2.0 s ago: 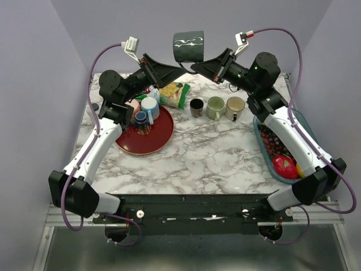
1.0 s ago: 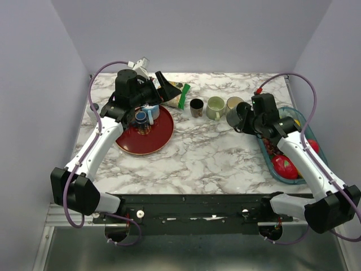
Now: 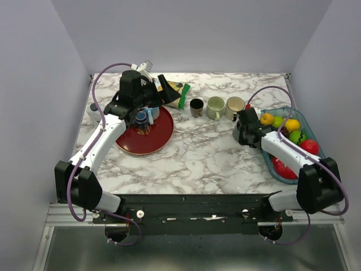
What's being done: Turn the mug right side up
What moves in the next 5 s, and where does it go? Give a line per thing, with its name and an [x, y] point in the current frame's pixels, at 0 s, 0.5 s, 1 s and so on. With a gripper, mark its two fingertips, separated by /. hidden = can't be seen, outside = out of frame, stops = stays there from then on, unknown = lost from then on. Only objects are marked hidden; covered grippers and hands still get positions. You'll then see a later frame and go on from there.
light blue and white mug: [150, 108] [150, 108] [150, 108] [150, 108] [150, 108] [150, 109] [151, 109] [155, 106] [162, 96] [176, 84] [197, 68]
robot's left gripper: [166, 99]/[180, 95] [158, 105]/[174, 100] [141, 122]/[158, 117] [147, 122]/[158, 118] [148, 115]/[159, 112] [151, 116]/[154, 116] [151, 116]/[153, 116] [155, 113]/[157, 112] [161, 106]/[163, 105] [176, 97]/[177, 95] [194, 81]/[195, 80]
robot's right gripper: [245, 140]/[246, 140] [238, 141]/[251, 142] [229, 117]/[248, 121] [225, 115]/[242, 119] [225, 115]/[242, 119] [225, 116]/[241, 121] [224, 116]/[241, 121] [221, 117]/[236, 122] [211, 112]/[225, 116] [203, 105]/[212, 108] [198, 91]/[200, 95]

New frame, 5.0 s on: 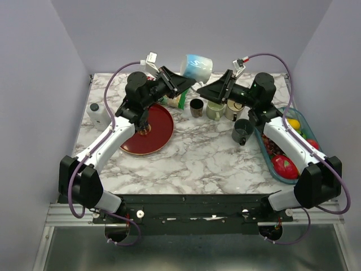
light blue and white mug: [197, 68] [201, 61] [200, 60] [202, 70] [217, 84] [227, 112] [224, 127] [222, 130] stops
robot's left gripper: [194, 81]/[195, 80] [198, 75]/[198, 75] [197, 76]/[198, 75] [190, 86]/[200, 85] [165, 97]/[182, 97] [154, 94]/[173, 95] [151, 97]/[170, 97] [149, 101]/[168, 100] [146, 103]/[165, 102] [139, 113]/[158, 116] [138, 113]/[154, 119]
robot's right gripper: [198, 91]/[200, 95] [198, 80]/[198, 82] [197, 81]/[197, 81] [200, 88]/[201, 88] [218, 103]/[220, 103] [228, 128]/[230, 129] [226, 140]/[228, 141] [226, 142]/[228, 142] [218, 138]/[231, 139] [218, 123]/[235, 124] [218, 121]/[235, 122]

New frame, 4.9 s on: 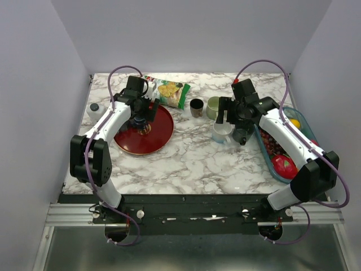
small navy mug: [142, 120] [140, 124] [141, 126] [143, 127] [143, 127] [143, 127] [144, 126] [145, 125] [146, 123] [149, 116] [157, 100]
robot's left gripper: [137, 113]/[153, 119] [134, 115]/[150, 121] [129, 117]/[146, 122] [132, 119]/[148, 124] [138, 125]/[150, 128] [139, 136]/[153, 137] [140, 135]/[148, 135] [141, 131]/[147, 131] [143, 131]/[146, 131] [144, 131]/[146, 131] [156, 107]/[158, 107]
robot's right gripper: [218, 122]/[235, 123] [218, 121]/[235, 122] [217, 122]/[233, 123] [216, 123]/[232, 125] [216, 127]/[232, 128] [215, 127]/[231, 128] [215, 126]/[231, 128] [215, 127]/[230, 129] [215, 127]/[230, 129] [215, 127]/[229, 129] [202, 115]/[215, 117]

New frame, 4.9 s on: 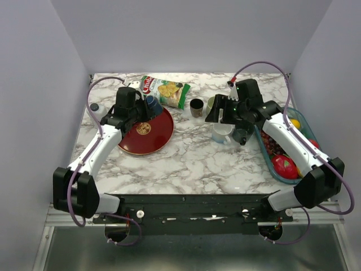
small navy mug: [153, 106] [173, 77] [186, 58] [188, 56] [187, 55] [186, 55] [187, 62] [192, 83] [198, 107] [201, 123] [203, 129]
robot's left gripper: [152, 114]/[154, 113] [175, 84]/[176, 83] [185, 70]/[186, 70] [188, 69]/[188, 69] [190, 69]/[190, 69] [191, 69]/[191, 69] [192, 74]/[197, 75] [166, 87]/[182, 87] [150, 90]/[169, 88] [145, 96]/[165, 93] [141, 102]/[161, 98]
robot's right gripper: [206, 120]/[219, 122] [193, 91]/[199, 91] [195, 74]/[196, 73] [192, 73]/[192, 73] [192, 69]/[192, 69] [192, 69]/[192, 69] [193, 73]/[193, 73] [196, 88]/[196, 88] [203, 115]/[203, 115] [206, 131]/[206, 131] [206, 134]/[206, 134]

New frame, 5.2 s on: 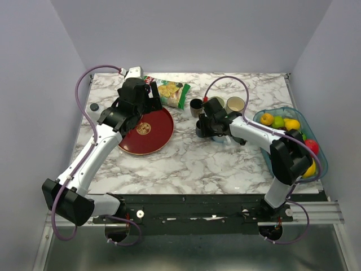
grey-blue patterned mug: hidden hidden [121, 124] [121, 124] [121, 124] [121, 124] [121, 124] [122, 124] [129, 123] [158, 101] [175, 69]
robot's left gripper: [139, 104]/[159, 100] [135, 113]/[155, 110] [116, 118]/[135, 117] [113, 122]/[131, 121] [117, 124]/[130, 123] [115, 128]/[132, 127] [120, 128]/[127, 128] [123, 128]/[124, 128] [128, 127]/[129, 126] [157, 108]/[158, 107] [175, 76]/[175, 75]
robot's right gripper: [202, 134]/[210, 133] [196, 129]/[211, 127] [198, 126]/[213, 125] [200, 127]/[215, 126] [200, 125]/[215, 125] [199, 125]/[215, 125] [199, 126]/[214, 126] [199, 128]/[214, 128] [195, 129]/[213, 128] [184, 115]/[199, 113] [180, 89]/[190, 87]

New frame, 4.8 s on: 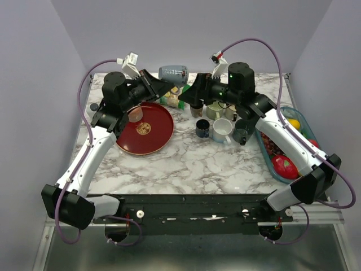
grey-blue patterned mug: [173, 76] [179, 60] [180, 59] [179, 60] [178, 65] [180, 87] [180, 108] hidden hidden hidden [184, 115]
robot's left gripper: [172, 85]/[173, 84] [178, 71]/[179, 70] [180, 70]/[180, 70] [180, 72]/[180, 72] [180, 77]/[185, 77] [142, 96]/[158, 90] [126, 110]/[144, 101] [126, 113]/[144, 105] [125, 115]/[144, 108] [126, 120]/[146, 114] [128, 119]/[147, 118]
robot's right gripper: [179, 97]/[192, 94] [179, 82]/[185, 79] [180, 78]/[181, 76] [180, 78]/[180, 78] [181, 81]/[181, 81] [195, 92]/[195, 92] [185, 119]/[185, 119] [185, 120]/[185, 120] [187, 125]/[187, 125] [181, 123]/[190, 120] [179, 120]/[194, 115]

